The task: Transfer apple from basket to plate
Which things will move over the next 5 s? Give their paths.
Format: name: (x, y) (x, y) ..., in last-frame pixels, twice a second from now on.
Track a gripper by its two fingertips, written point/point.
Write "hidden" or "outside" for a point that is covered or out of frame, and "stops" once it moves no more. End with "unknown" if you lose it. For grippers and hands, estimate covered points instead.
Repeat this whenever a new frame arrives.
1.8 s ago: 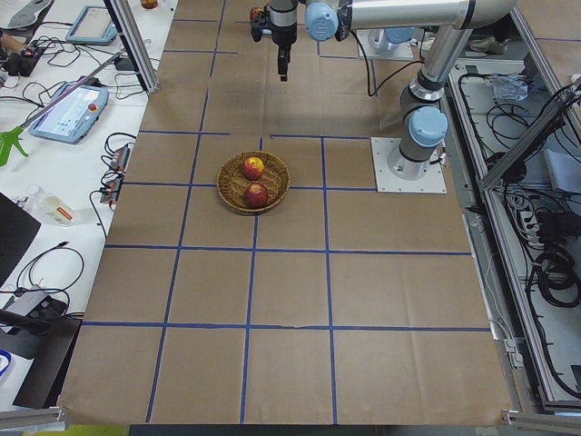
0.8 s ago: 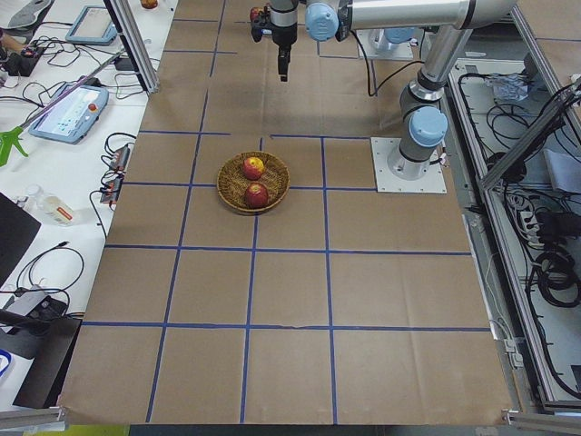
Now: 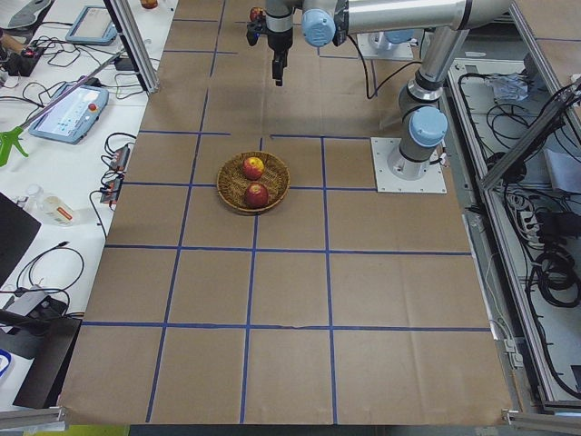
red-yellow apple: (253, 168) (253, 168) (253, 168) (253, 168) (253, 168) (253, 168) (253, 168) (253, 163) (258, 138) (264, 109) (269, 82)
robot's left gripper: (280, 85)/(284, 68) (267, 105)/(274, 86) (256, 136)/(264, 116) (251, 161)/(259, 142) (248, 175)/(256, 156) (253, 179)/(261, 160) (253, 178)/(258, 165) (252, 175)/(257, 163) (259, 142)/(261, 131) (270, 105)/(270, 95) (272, 90)/(270, 82)

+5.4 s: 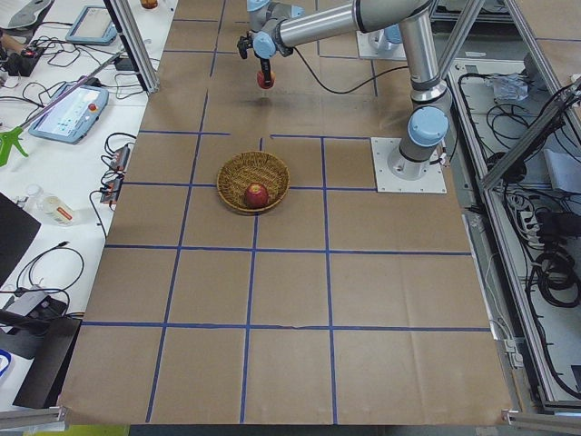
robot's left gripper: (269, 86)/(267, 78) (266, 89)/(264, 81) (266, 91)/(264, 83) (267, 92)/(265, 81) (266, 83)/(263, 69) (264, 77)/(265, 61) (285, 67)/(288, 50) (293, 71)/(295, 54) (292, 75)/(294, 57) (287, 75)/(289, 57) (287, 76)/(290, 58)
robot's right gripper: outside outside outside outside outside outside outside (273, 17)/(275, 4) (264, 53)/(268, 39) (263, 80)/(266, 67) (263, 88)/(266, 75)

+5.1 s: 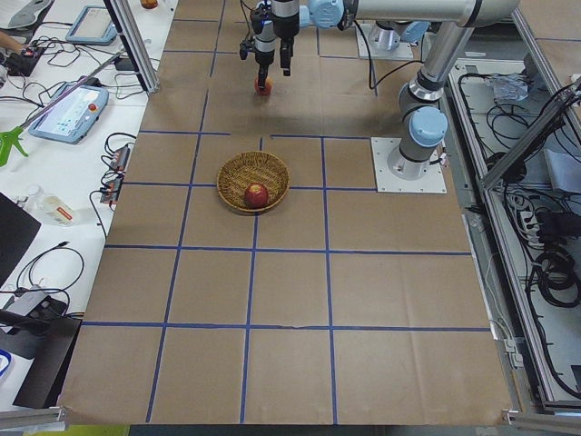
red-yellow apple: (262, 85) (262, 83) (261, 63) (261, 42) hidden hidden hidden hidden hidden hidden hidden
robot's right gripper: (263, 90)/(266, 76) (263, 93)/(266, 80) (260, 85)/(262, 76) (261, 51)/(263, 42) (267, 15)/(267, 7) outside outside outside (271, 6)/outside (271, 8)/(269, 1) outside

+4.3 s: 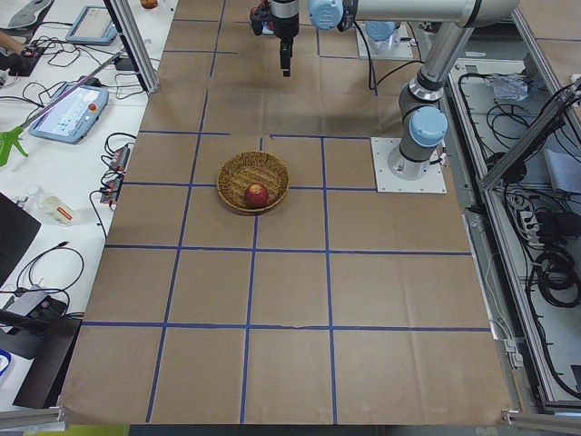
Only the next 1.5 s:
robot's right gripper: (271, 8)/(269, 1) (270, 3)/outside outside outside

